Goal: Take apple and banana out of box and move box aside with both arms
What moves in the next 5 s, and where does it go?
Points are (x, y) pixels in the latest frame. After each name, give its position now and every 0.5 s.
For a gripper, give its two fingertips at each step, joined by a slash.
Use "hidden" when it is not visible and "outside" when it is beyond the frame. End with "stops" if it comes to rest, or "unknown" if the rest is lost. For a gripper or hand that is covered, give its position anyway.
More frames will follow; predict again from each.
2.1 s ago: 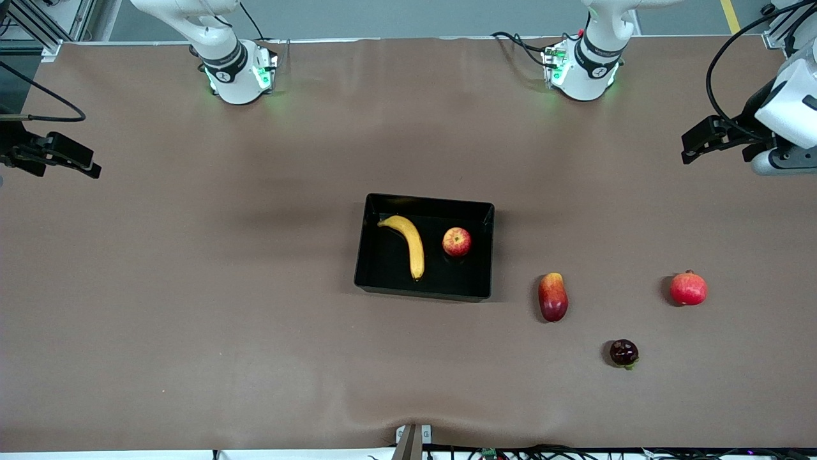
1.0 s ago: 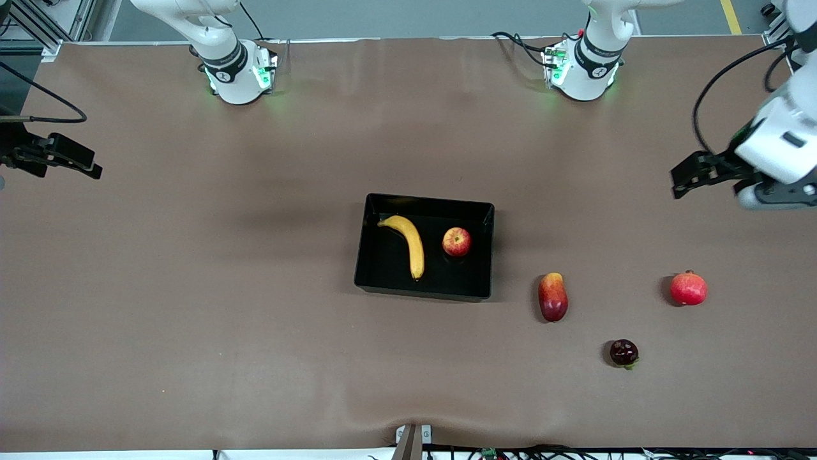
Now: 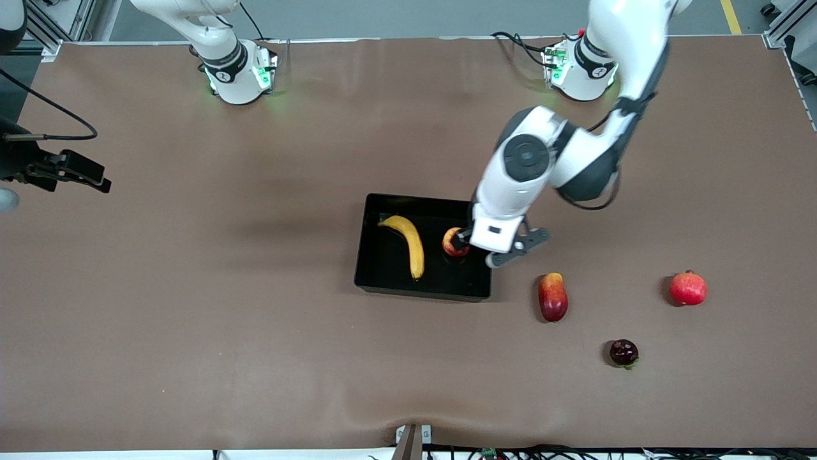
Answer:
red-yellow apple: (457, 241) (457, 241) hidden hidden (529, 249) (610, 246) (628, 258) (647, 271) (650, 275) stops
robot's left gripper: (464, 248)/(496, 230) (443, 244)/(471, 225) (442, 250)/(468, 233) (448, 254)/(471, 239) (521, 251)/(552, 239) (601, 250)/(629, 239) (621, 266)/(648, 257) (643, 274)/(670, 268) (637, 279)/(663, 274) (629, 281)/(662, 275) (614, 253)/(652, 248)

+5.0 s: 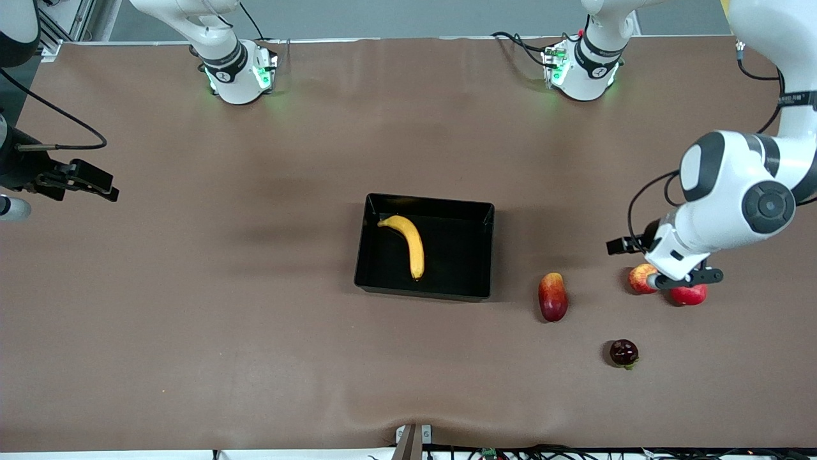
yellow banana: (408, 243) (408, 243) (408, 243) (408, 243) (408, 243) (403, 243) (431, 242) (472, 241) (524, 238) (576, 238) (585, 254)
robot's left gripper: (611, 251)/(649, 246) (513, 228)/(551, 222) (434, 238)/(471, 233) (399, 252)/(433, 245) (387, 251)/(420, 246) (393, 251)/(414, 248) (402, 252)/(416, 250) (433, 256)/(450, 252) (534, 244)/(552, 242) (573, 245)/(589, 243) (591, 260)/(606, 259)
robot's right gripper: (65, 196)/(115, 196) (62, 212)/(112, 213) (42, 247)/(91, 250) (44, 249)/(93, 253) (54, 252)/(102, 254) (78, 259)/(125, 260) (102, 265)/(148, 265) (153, 271)/(197, 267) (242, 272)/(280, 263) (304, 258)/(340, 252) (339, 250)/(374, 247)

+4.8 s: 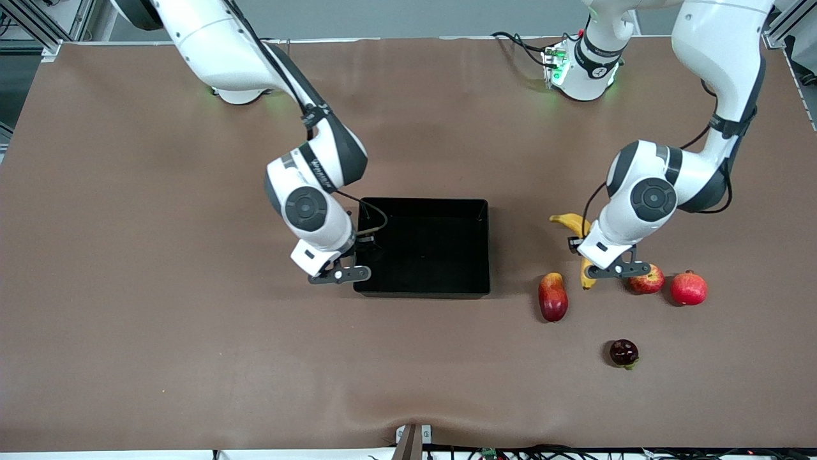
yellow banana: (582, 247) (590, 267) (594, 277) stops
black box: (423, 247) (423, 247) (419, 247) (333, 255) (247, 263) (173, 271) (160, 280) (163, 283) stops
robot's left gripper: (580, 252)/(595, 251) (590, 274)/(605, 274) (592, 284)/(608, 284) (589, 283)/(627, 283) (643, 247)/(693, 244) (698, 208)/(757, 197) (700, 166)/(763, 157) (709, 150)/(770, 144) (708, 139)/(768, 133) (716, 132)/(777, 125) (720, 131)/(780, 125)
robot's right gripper: (334, 253)/(369, 248) (340, 250)/(373, 248) (355, 248)/(361, 248) (330, 258)/(332, 258) (184, 279)/(186, 279) (113, 268)/(114, 268) (109, 272)/(111, 273) (113, 278)/(114, 278) (104, 285)/(114, 285) (58, 304)/(100, 294) (66, 250)/(112, 243)

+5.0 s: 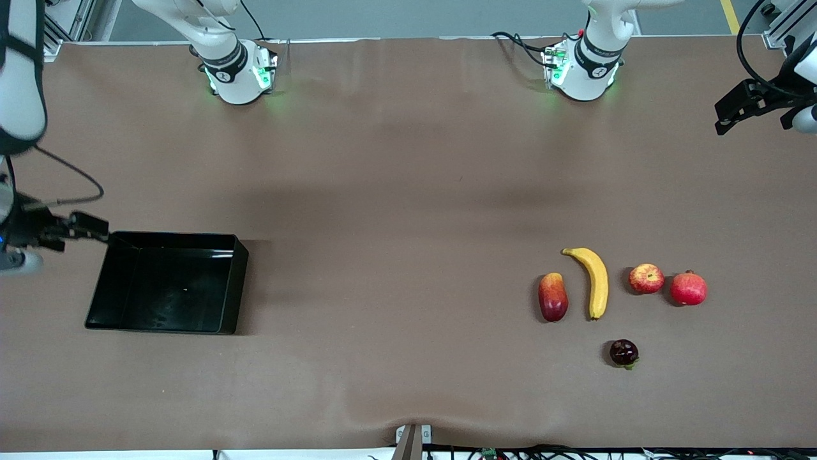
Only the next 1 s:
robot's right gripper: (65, 245)/(111, 239) (56, 185)/(104, 184) (65, 161)/(114, 164)

